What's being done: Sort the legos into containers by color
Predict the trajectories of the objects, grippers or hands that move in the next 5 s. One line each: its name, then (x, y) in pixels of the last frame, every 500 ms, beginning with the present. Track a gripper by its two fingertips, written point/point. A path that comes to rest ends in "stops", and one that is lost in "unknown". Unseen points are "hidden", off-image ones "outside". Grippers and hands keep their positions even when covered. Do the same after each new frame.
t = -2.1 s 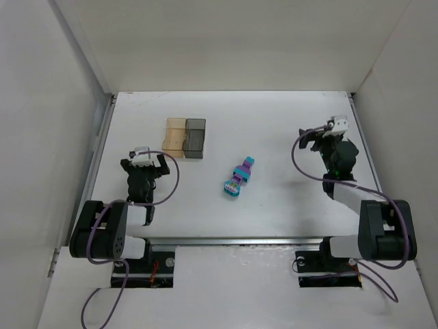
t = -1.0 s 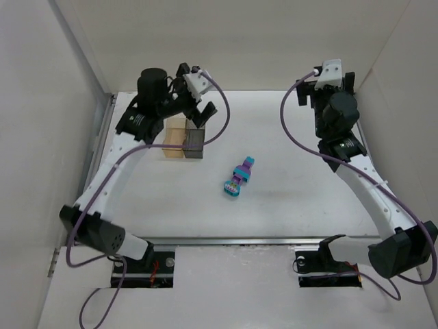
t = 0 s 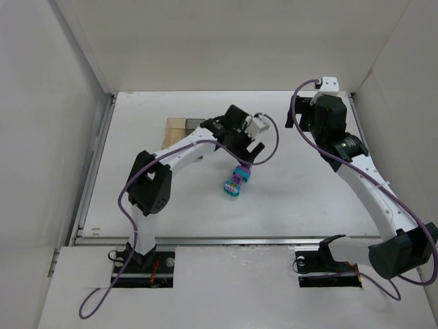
small teal brick: hidden (249, 161) hidden hidden hidden hidden hidden hidden hidden (233, 114) (194, 128)
round scalloped purple brick: (237, 180) (235, 179) (231, 179) (229, 182) hidden hidden hidden hidden hidden (192, 165) (157, 171)
oval teal brick with flower print: (232, 188) (229, 187) (225, 186) (219, 183) (209, 158) (211, 158) (212, 158) (212, 160) (208, 164) (188, 171) (157, 177)
robot's left gripper: (238, 146)/(252, 163) (242, 164)/(258, 180) (236, 171)/(247, 180) (233, 170)/(242, 180) (228, 131)/(237, 147) (231, 134)/(239, 150) (232, 134)/(240, 150) (232, 133)/(241, 148) (221, 145)/(231, 158) (188, 146)/(202, 154) (154, 152)/(170, 157)
robot's right gripper: (289, 112)/(316, 113) (281, 122)/(306, 123) (279, 123)/(303, 123) (276, 120)/(300, 118) (263, 117)/(275, 106) (244, 133)/(249, 126) (239, 133)/(242, 130) (237, 132)/(240, 130) (247, 120)/(251, 119) (224, 105)/(229, 105) (191, 126)/(196, 127)

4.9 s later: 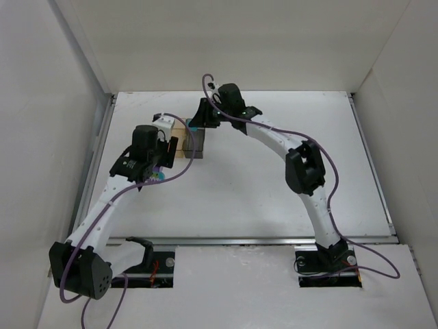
small teal brick: (194, 127) (193, 135) (191, 144) hidden hidden hidden hidden hidden (191, 144) stops
small purple brick with orange print: hidden hidden hidden (212, 139) (216, 136) (216, 136) (216, 136) (219, 109) (204, 110) (189, 123) hidden
round scalloped purple brick: (157, 170) (160, 171) (162, 170) hidden (200, 154) (204, 155) (207, 156) (190, 168) hidden hidden hidden
oval teal brick with flower print: (157, 176) (159, 178) (171, 169) (188, 158) (195, 158) (196, 160) (198, 162) (181, 174) (169, 170) (163, 171) (162, 171)
robot's left gripper: (154, 150)/(170, 155) (156, 153)/(172, 158) (182, 142)/(193, 154) (210, 134)/(214, 150) (217, 139)/(219, 154) (219, 139)/(220, 152) (219, 140)/(220, 152) (198, 154)/(205, 164) (146, 144)/(163, 148) (136, 148)/(153, 150) (172, 144)/(184, 155)
robot's right gripper: (190, 124)/(195, 125) (187, 129)/(198, 132) (205, 123)/(213, 121) (219, 141)/(223, 132) (223, 140)/(226, 126) (219, 145)/(220, 132) (216, 141)/(216, 134) (217, 114)/(220, 109) (180, 118)/(186, 118) (168, 128)/(182, 134) (182, 118)/(195, 118)

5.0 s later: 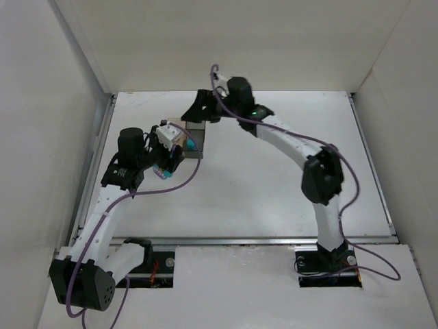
curved purple brick: hidden hidden (205, 143) hidden hidden hidden (207, 129) (209, 136) (209, 138) (211, 132) (214, 133)
oval teal brick with flower print: (162, 171) hidden hidden hidden (186, 151) (185, 149) (194, 144) (194, 147) (193, 149) (188, 164) (184, 185)
robot's left gripper: (172, 144)/(184, 155) (207, 138)/(209, 154) (206, 128)/(210, 146) (204, 127)/(210, 143) (203, 124)/(210, 140) (200, 121)/(212, 145) (190, 127)/(204, 152) (192, 132)/(202, 149) (197, 136)/(201, 143) (194, 153)/(198, 159) (191, 179)/(194, 185)
robot's right gripper: (182, 118)/(195, 118) (213, 139)/(218, 125) (208, 134)/(216, 130) (195, 137)/(205, 135) (195, 135)/(201, 134) (194, 135)/(199, 135) (202, 130)/(207, 130) (201, 134)/(205, 134) (199, 136)/(203, 136) (205, 134)/(209, 134) (209, 135)/(213, 136)

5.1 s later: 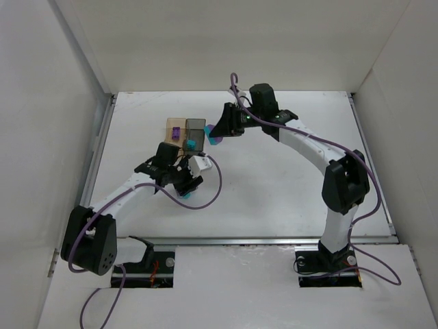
curved purple brick: (216, 134) (226, 134) (234, 142) (231, 144) (228, 144) (224, 143) (209, 127) (194, 110) (198, 108) (204, 98) (194, 108)
long teal brick: (211, 136) (223, 138) (230, 145) (226, 147) (223, 147) (220, 147) (194, 147) (168, 147) (185, 135) (197, 135) (197, 136)
robot's left gripper: (190, 177)/(195, 188) (202, 167)/(205, 182) (219, 137)/(219, 161) (223, 137)/(223, 156) (223, 146)/(223, 153) (221, 144)/(222, 152) (207, 148)/(209, 155) (164, 148)/(170, 152) (178, 139)/(184, 142) (187, 125)/(203, 138) (148, 115)/(172, 124)
robot's right gripper: (209, 135)/(214, 136) (223, 139)/(226, 135) (232, 151)/(230, 142) (226, 158)/(224, 148) (225, 156)/(223, 146) (223, 151)/(222, 143) (229, 141)/(229, 134) (191, 112)/(195, 109) (195, 108)/(200, 108) (198, 98)/(203, 98) (185, 103)/(190, 103)

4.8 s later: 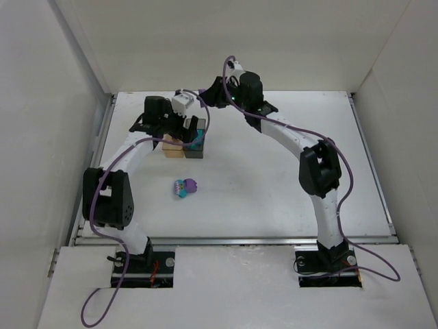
curved purple brick: (203, 97) (182, 122) (174, 140) (176, 145) stops
round scalloped purple brick: (190, 186) (190, 186) (190, 186) (190, 186) (190, 186) (190, 186) (188, 187) (191, 185) (202, 153) (197, 150) (191, 151)
oval teal brick with flower print: (180, 188) (180, 188) (180, 188) (180, 188) (180, 188) (180, 188) (177, 190) (180, 186) (190, 153) (184, 149) (179, 149)
robot's left gripper: (179, 122)/(197, 134) (131, 133)/(158, 137) (134, 134)/(161, 141) (155, 145)/(173, 160) (132, 150)/(154, 159) (128, 152)/(151, 159) (129, 151)/(152, 159) (134, 144)/(155, 160) (161, 144)/(170, 171) (174, 133)/(180, 159) (177, 138)/(179, 154)
robot's right gripper: (197, 98)/(202, 97) (164, 128)/(169, 130) (164, 124)/(178, 130) (188, 117)/(206, 106) (198, 194)/(199, 173) (187, 189)/(187, 168) (182, 191)/(181, 184) (185, 189)/(184, 182) (198, 152)/(198, 144) (189, 144)/(189, 138) (181, 148)/(181, 144)

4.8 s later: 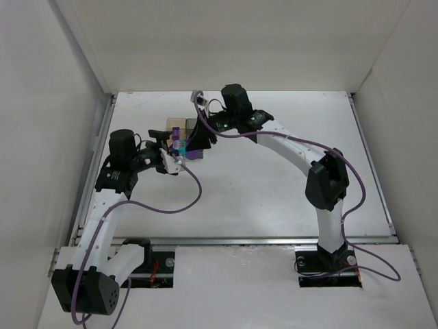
round scalloped purple brick: (192, 151) (189, 150) (185, 144) (181, 136) (174, 140) stops
oval teal brick with flower print: (180, 149) (177, 149) hidden hidden hidden hidden hidden (196, 133) stops
robot's left gripper: (174, 132)/(179, 154) (177, 144)/(179, 152) (158, 148)/(162, 155) (148, 150)/(154, 155) (147, 150)/(154, 154) (160, 140)/(166, 144) (186, 124)/(191, 128) (192, 123)/(199, 128) (185, 115)/(199, 122) (77, 121)/(100, 115) (91, 139)/(113, 134)
robot's right gripper: (186, 149)/(186, 144) (181, 148)/(181, 143) (185, 130)/(187, 126) (177, 130)/(182, 130) (166, 128)/(180, 128) (177, 109)/(192, 108) (232, 96)/(250, 95) (237, 102)/(256, 100) (248, 96)/(266, 94) (322, 83)/(344, 93) (330, 92)/(353, 102)

